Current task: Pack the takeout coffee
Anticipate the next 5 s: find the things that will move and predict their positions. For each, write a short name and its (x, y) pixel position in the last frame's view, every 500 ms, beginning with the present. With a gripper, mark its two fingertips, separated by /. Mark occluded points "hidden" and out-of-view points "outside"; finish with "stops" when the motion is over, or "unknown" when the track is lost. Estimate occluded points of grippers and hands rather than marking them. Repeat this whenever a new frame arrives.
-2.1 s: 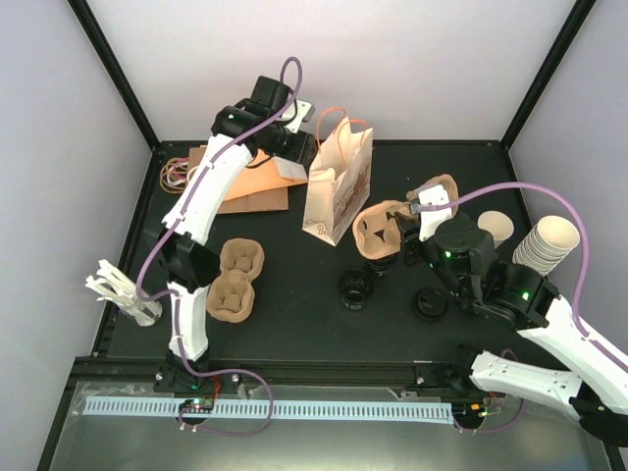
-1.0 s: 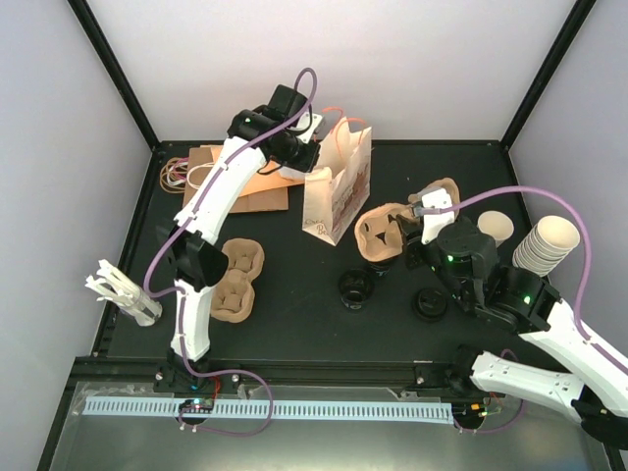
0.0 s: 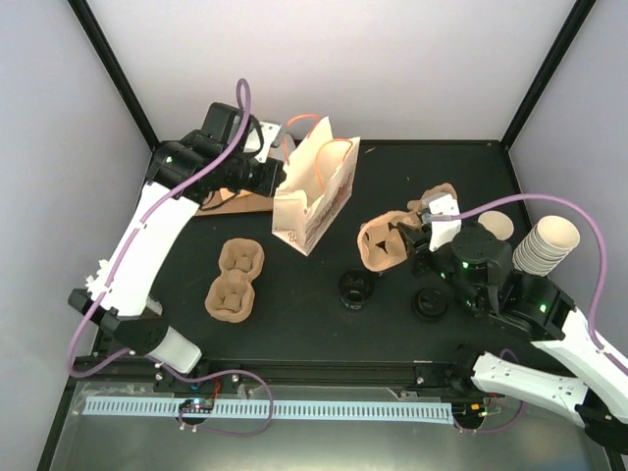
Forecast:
paper bag with orange handles: (316, 186) (306, 221) (307, 246) (305, 252) (306, 260) (308, 265) stops
brown pulp cup carrier: (406, 228) (411, 233) (401, 233) (395, 213) (392, 186) (374, 176) (353, 172) (341, 191) (318, 227) (297, 251) (294, 253)
left gripper: (281, 189)/(284, 186) (273, 220)/(274, 216) (276, 240)/(277, 236) (276, 246)/(277, 242) (278, 252)/(279, 248) (279, 255)/(280, 251) stops
right gripper: (395, 227)/(400, 223) (401, 231)/(406, 227) (391, 232)/(396, 228) (385, 213)/(390, 209) (379, 187)/(384, 182) (362, 178)/(367, 174) (342, 178)/(346, 173) (332, 197)/(337, 192) (311, 228)/(316, 223) (290, 249)/(293, 244) (288, 248)/(290, 243)

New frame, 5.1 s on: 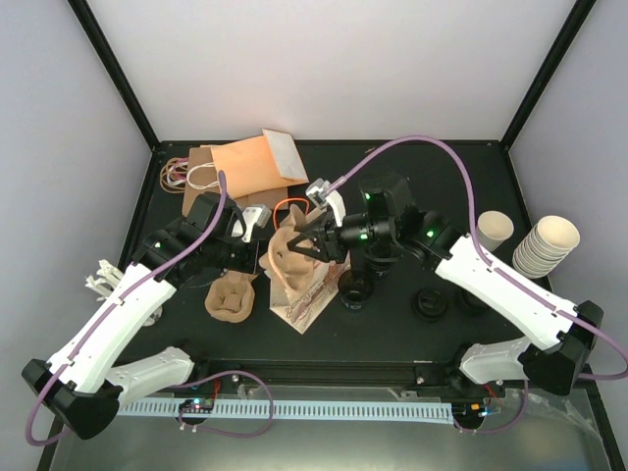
brown pulp cup carrier: (293, 253) (297, 242) (302, 242) (309, 236) (313, 238) (313, 237) (310, 233) (312, 237) (313, 239) (314, 243) (312, 249)
right gripper: (287, 247)/(289, 242) (293, 234)/(294, 230) (297, 238)/(298, 233) (308, 230)/(309, 225) (314, 231)/(317, 226) (315, 231)/(318, 226) (313, 227)/(316, 222) (316, 231)/(319, 226) (319, 233)/(322, 228) (319, 238)/(322, 233) (317, 244)/(320, 239)

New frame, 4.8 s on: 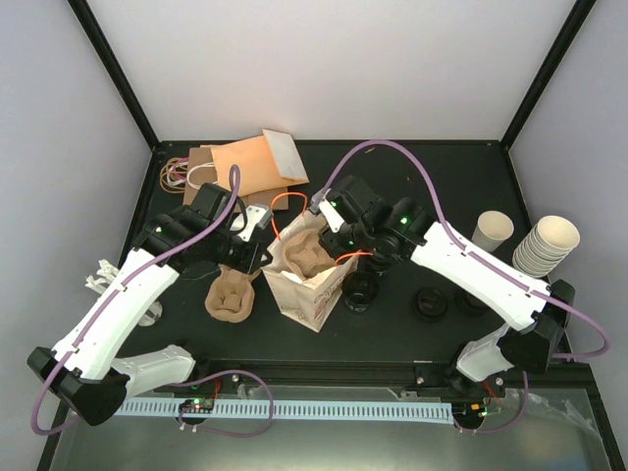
left gripper: (271, 262)/(272, 258) (271, 261)/(272, 257) (270, 259)/(271, 256) (271, 260)/(272, 256) (272, 260)/(274, 255) (273, 262)/(276, 256) (279, 271)/(280, 260) (302, 280)/(293, 264) (325, 285)/(317, 277) (327, 274)/(320, 263) (324, 273)/(319, 259)
right gripper: (318, 244)/(321, 239) (315, 244)/(319, 239) (313, 247)/(317, 242) (310, 250)/(314, 245) (306, 254)/(310, 249) stops

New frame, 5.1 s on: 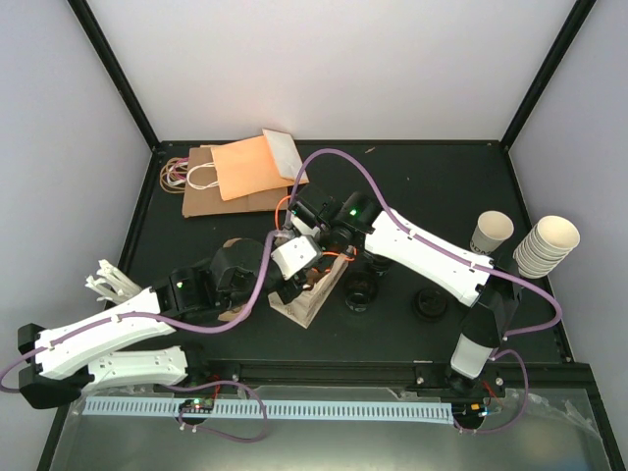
left gripper: (324, 273)/(319, 259) (335, 276)/(332, 271) (344, 284)/(342, 280) (347, 284)/(345, 280) (347, 283)/(345, 279) (348, 283)/(346, 279) (348, 283)/(346, 279) (332, 273)/(327, 260) (290, 244)/(295, 234) (267, 241)/(271, 229) (272, 232)/(275, 218)
right gripper: (303, 255)/(307, 250) (303, 256)/(307, 251) (302, 257)/(306, 252) (303, 259)/(306, 255) (303, 266)/(307, 261) (303, 270)/(307, 265) stops

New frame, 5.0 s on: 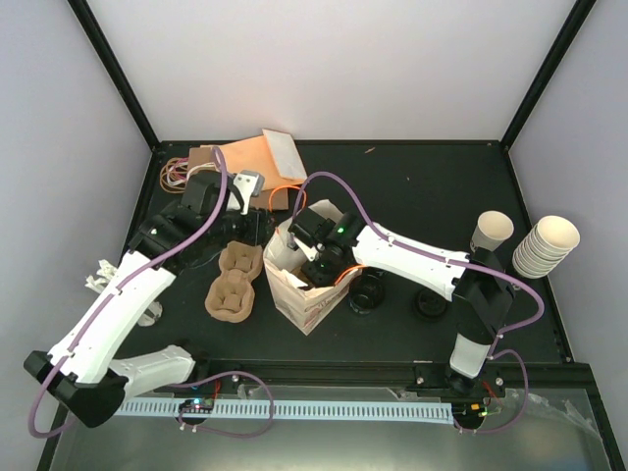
paper bag with orange handles: (312, 267) (310, 266) (306, 266) stops
left gripper: (272, 232)/(275, 218) (271, 221)/(273, 215) (264, 220)/(266, 215) (253, 219)/(255, 215) stops
right gripper: (304, 274)/(308, 269) (303, 276)/(307, 271) (300, 278)/(303, 274) (295, 280)/(299, 276) (293, 282)/(297, 277) (294, 283)/(298, 278) (294, 285)/(298, 280) (294, 287)/(298, 282) stops

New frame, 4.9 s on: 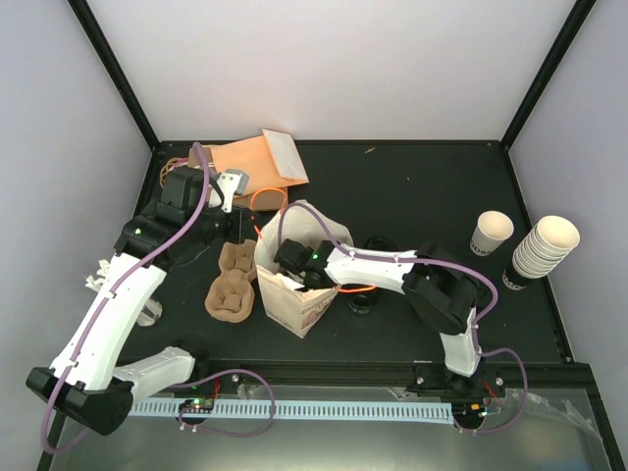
paper bag with orange handles: (301, 268) (302, 266) (302, 265) (303, 266) (304, 270) (304, 277) (300, 278) (290, 269) (287, 264) (290, 256) (292, 250)
brown pulp cup carrier: hidden hidden hidden hidden hidden hidden hidden (290, 277) (290, 275) (291, 269) (288, 264)
black lidded coffee cup: (363, 294) (363, 294) (363, 294) (364, 294) (368, 295) (372, 302) stops
right gripper: (293, 290)/(300, 282) (293, 289)/(302, 279) (292, 287)/(303, 276) (291, 284)/(299, 273) (291, 283)/(287, 271) (291, 282)/(281, 266) (291, 276)/(276, 257) (290, 261)/(274, 240) (316, 234)/(300, 211) (346, 238)/(334, 215) (356, 249)/(346, 227)

